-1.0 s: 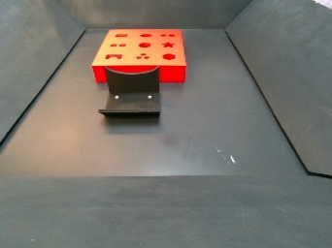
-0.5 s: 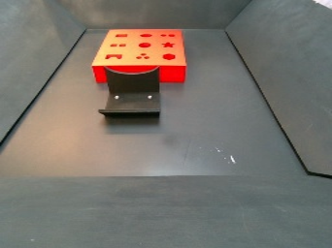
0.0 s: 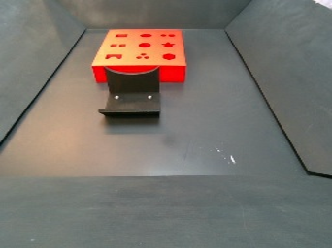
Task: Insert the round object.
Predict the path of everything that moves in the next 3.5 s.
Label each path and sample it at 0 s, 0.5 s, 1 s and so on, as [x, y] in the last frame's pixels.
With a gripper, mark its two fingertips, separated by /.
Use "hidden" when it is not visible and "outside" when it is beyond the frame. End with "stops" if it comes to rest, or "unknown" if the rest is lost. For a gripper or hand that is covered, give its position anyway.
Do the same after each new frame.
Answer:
green cylindrical peg: hidden hidden [141, 0] [138, 12] [140, 20] [141, 25] [143, 32] [146, 41]
robot gripper: outside outside outside outside [131, 14]/[147, 16] [133, 19]/[148, 20] [135, 27]/[150, 28] [138, 36]/[152, 39]

